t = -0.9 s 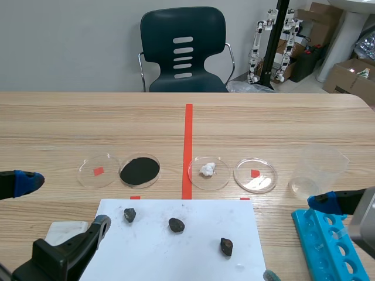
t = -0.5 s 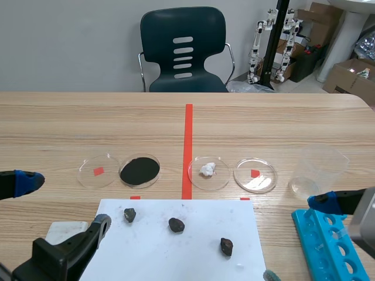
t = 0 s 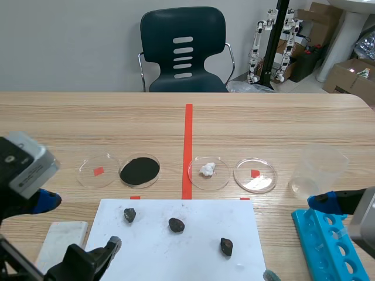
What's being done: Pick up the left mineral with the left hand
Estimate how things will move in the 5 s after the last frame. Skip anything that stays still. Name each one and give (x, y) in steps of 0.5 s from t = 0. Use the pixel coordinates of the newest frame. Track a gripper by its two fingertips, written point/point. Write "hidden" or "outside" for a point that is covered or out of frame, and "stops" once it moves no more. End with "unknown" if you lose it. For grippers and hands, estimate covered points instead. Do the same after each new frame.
left gripper: (61, 200)/(117, 240) (66, 218)/(130, 212) (77, 214)/(133, 210) (89, 209)/(137, 207) (99, 206)/(139, 206) (100, 209)/(138, 210) (101, 211)/(136, 214) (108, 212)/(135, 215) (115, 213)/(133, 214) (120, 213)/(132, 214) (113, 191)/(125, 193)

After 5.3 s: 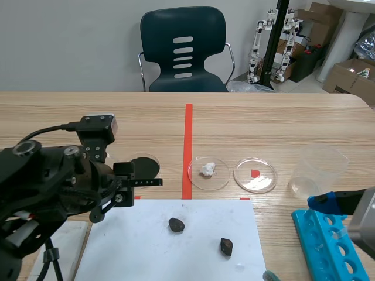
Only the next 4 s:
dark gray mineral: hidden hidden (90, 156) (83, 169) (83, 173) stops
left gripper: (108, 178)/(121, 180) (94, 158)/(106, 161) (84, 158)/(96, 161) (78, 171)/(88, 177) (78, 174)/(88, 180) stops

